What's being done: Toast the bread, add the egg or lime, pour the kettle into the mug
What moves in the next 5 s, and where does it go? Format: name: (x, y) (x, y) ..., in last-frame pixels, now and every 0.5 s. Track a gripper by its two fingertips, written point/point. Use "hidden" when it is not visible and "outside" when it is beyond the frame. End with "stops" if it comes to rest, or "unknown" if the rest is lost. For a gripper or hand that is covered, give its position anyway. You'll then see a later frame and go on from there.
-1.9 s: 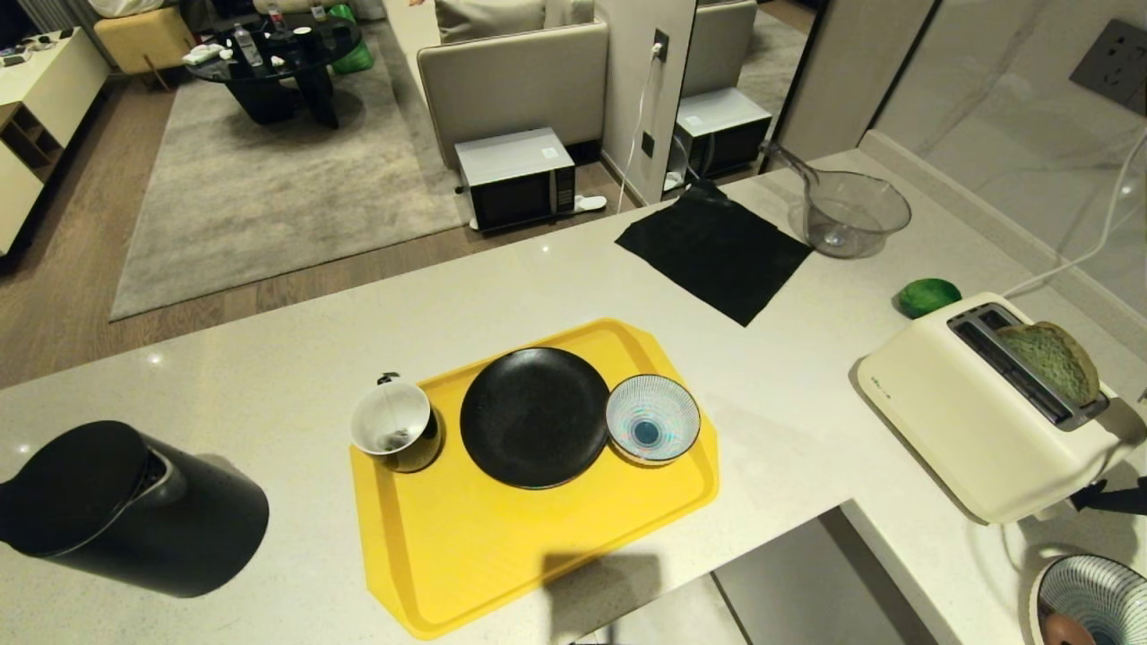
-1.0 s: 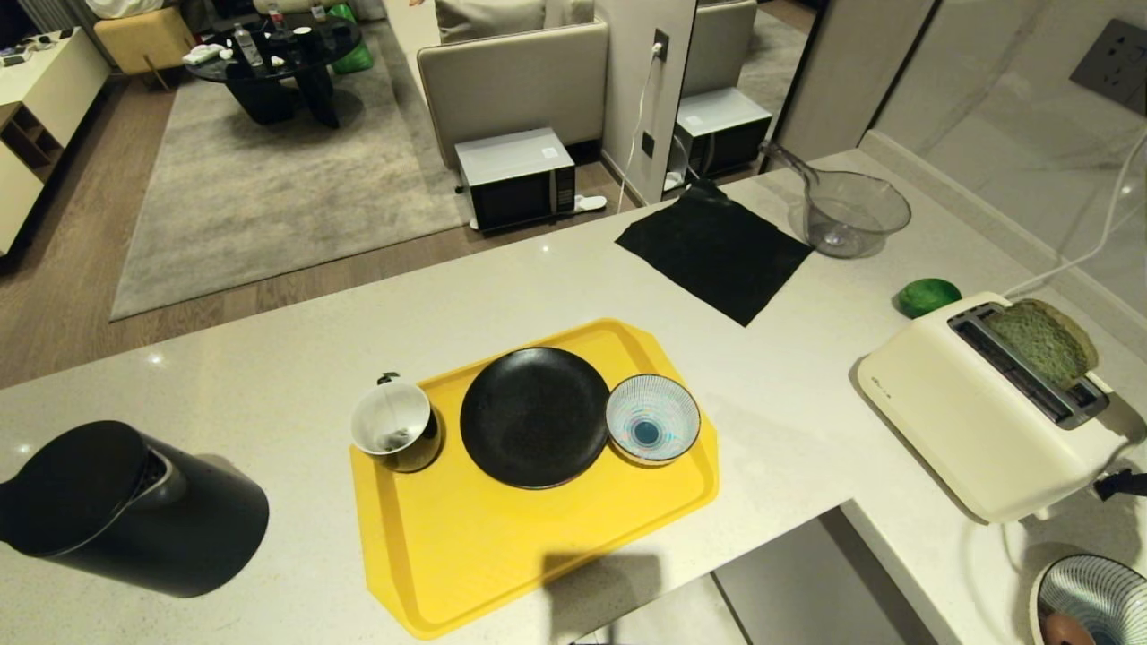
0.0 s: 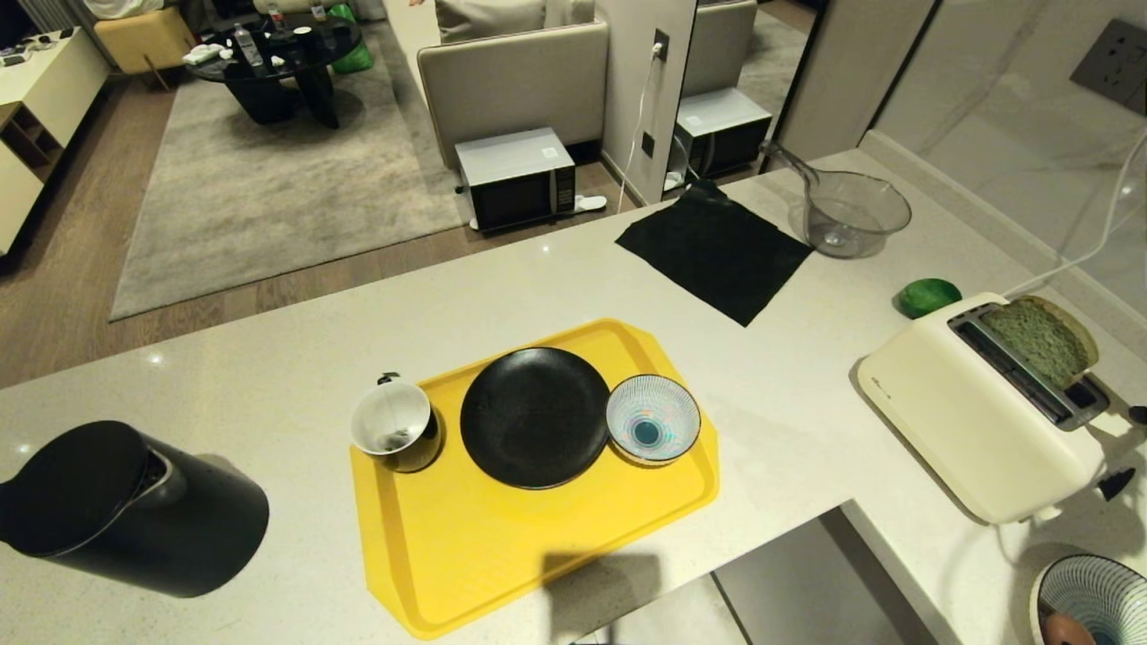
green bread slice: (1038, 346) (1038, 346) (1038, 345) (1038, 344) (1052, 323) (1078, 285) (1104, 247) (1112, 237) (1113, 239) (1115, 240) (1071, 249)
robot's right gripper: (1124, 407)/outside (1076, 379)/(1124, 357) (1033, 354)/(1085, 330) (1029, 342)/(1066, 327) (1037, 335)/(1040, 334) (1062, 305)/(1064, 304) (1128, 229)/(1132, 228) (1145, 209)/outside outside (1140, 216)/(1145, 216) (1121, 217)/(1126, 217)

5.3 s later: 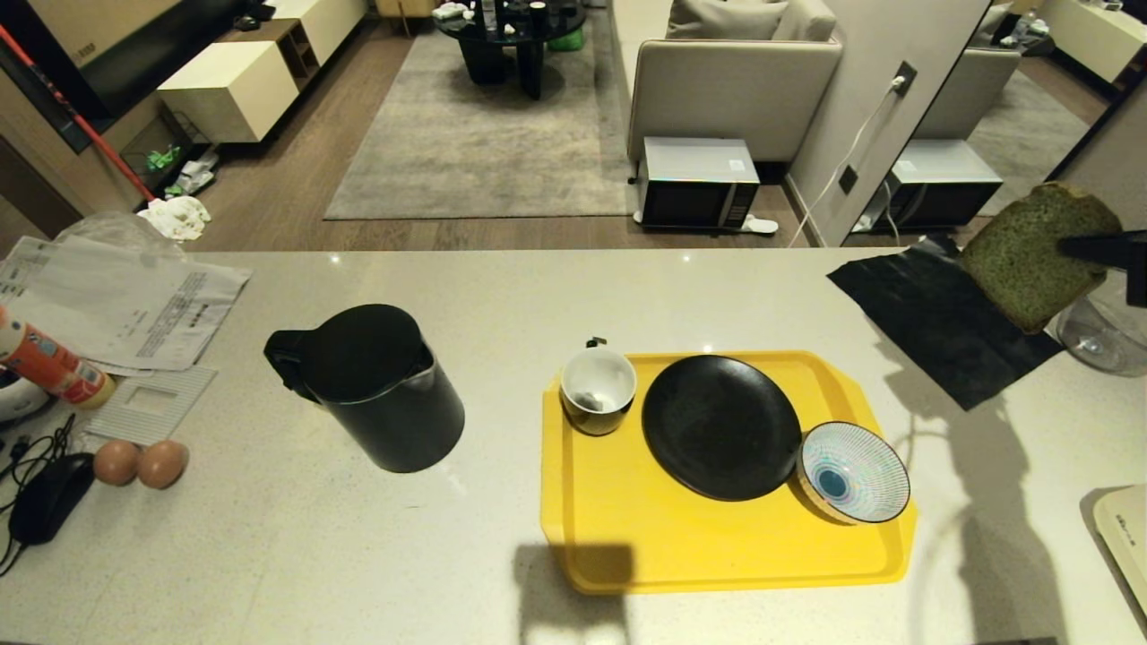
green bread slice: (1039, 256) (949, 305) (858, 354) (827, 365) (806, 370) (785, 376) (769, 379) (763, 394) (753, 412) (741, 430) (738, 437)
robot's right gripper: (1049, 239)/(1053, 237) (949, 341)/(952, 338) (869, 349)/(871, 346) (814, 355)/(816, 352) (797, 356)/(799, 353) (788, 374)/(790, 371) (776, 376)/(778, 373) (758, 400)/(783, 357) (751, 423)/(782, 357) (722, 502)/(744, 415) (737, 444)/(779, 361)

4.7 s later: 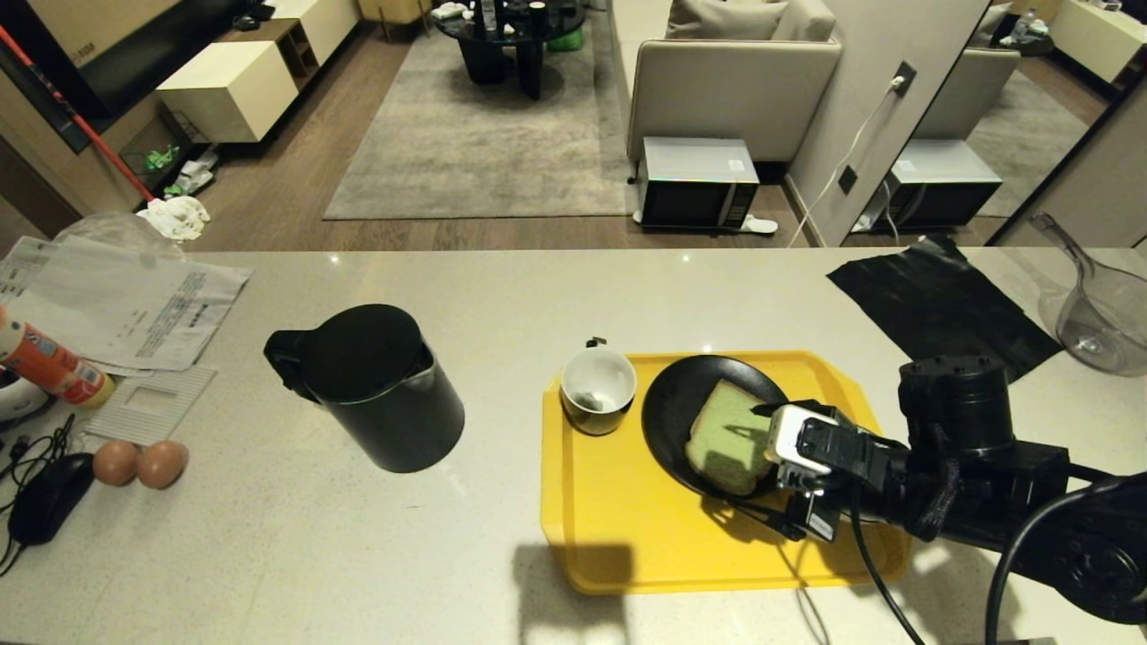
green bread slice: (737, 435) (738, 437) (738, 437) (738, 437) (738, 437) (738, 437) (737, 436) (678, 428) (551, 429) (433, 457) (375, 478)
brown egg: hidden hidden hidden hidden hidden hidden hidden hidden hidden (937, 553) (875, 516)
blue striped plate: hidden hidden hidden hidden hidden hidden hidden hidden hidden (985, 548) (919, 505)
robot's right gripper: (720, 498)/(745, 408) (749, 411)/(802, 337) (820, 295)/(837, 280) (977, 226)/(979, 225) (1112, 263)/(1115, 263) outside outside outside outside outside outside

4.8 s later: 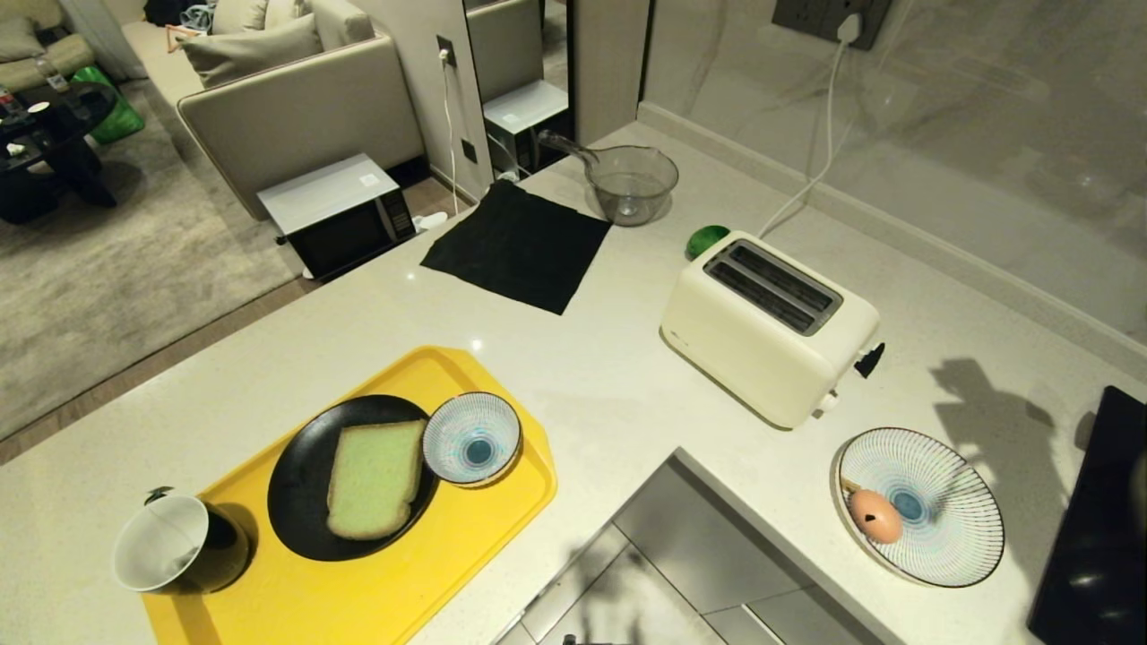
robot's right gripper: outside (1129, 358)/(1131, 357) (1105, 420)/(1106, 420) (1056, 474)/(1060, 472) (980, 509)/(1030, 483) (931, 521)/(990, 480) (904, 522)/(962, 475) (882, 528)/(938, 478) (866, 520)/(921, 472) (855, 513)/(910, 467) (853, 513)/(908, 468)

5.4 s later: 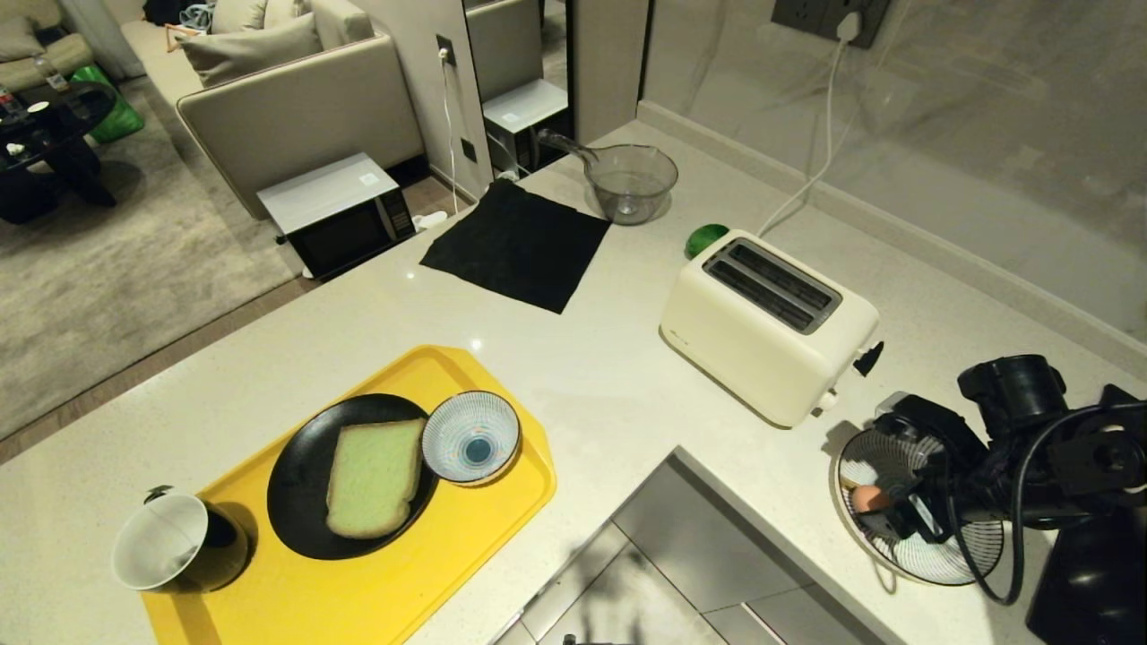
robot's right gripper: (852, 514)/(907, 469) (847, 509)/(902, 464) (847, 509)/(901, 464) (847, 511)/(901, 466) (846, 512)/(900, 467) (840, 508)/(893, 463) (838, 507)/(891, 462) (838, 507)/(892, 461) (842, 510)/(897, 465) (858, 501)/(884, 480) (859, 499)/(881, 481)

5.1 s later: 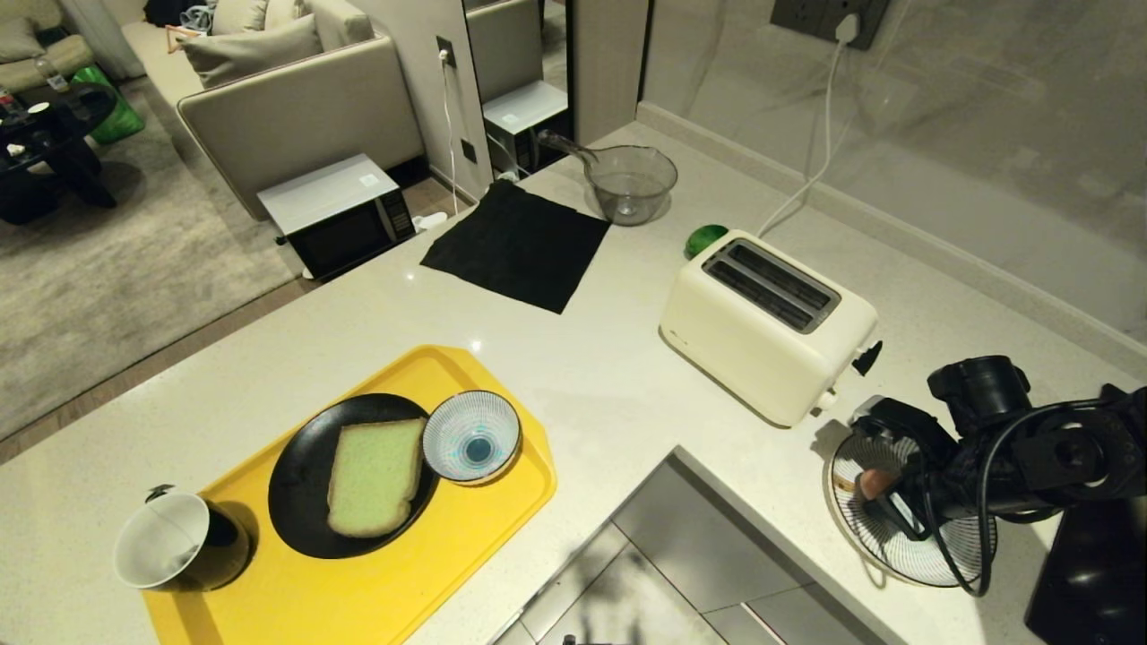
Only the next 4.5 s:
green bread slice: (375, 478) (375, 478) (375, 478) (375, 478) (375, 478) (375, 478) (455, 447) (583, 432) (706, 427) (731, 434)
brown egg: (876, 486) (898, 467) (926, 446) (1003, 402) (1047, 325) (1069, 276) (1073, 266) (1066, 264) (1052, 267) (1015, 303)
blue striped plate: (914, 507) (914, 507) (914, 507) (914, 507) (914, 507) (914, 507) (1003, 564) hidden hidden hidden
robot's right gripper: (859, 499)/(881, 480) (864, 474)/(889, 458) (896, 465)/(924, 449) (967, 413)/(1003, 398) (1009, 327)/(1051, 309) (1019, 284)/(1063, 263) (1021, 276)/(1065, 254) (1023, 270)/(1068, 248) (1006, 274)/(1048, 251) (974, 321)/(1007, 290)

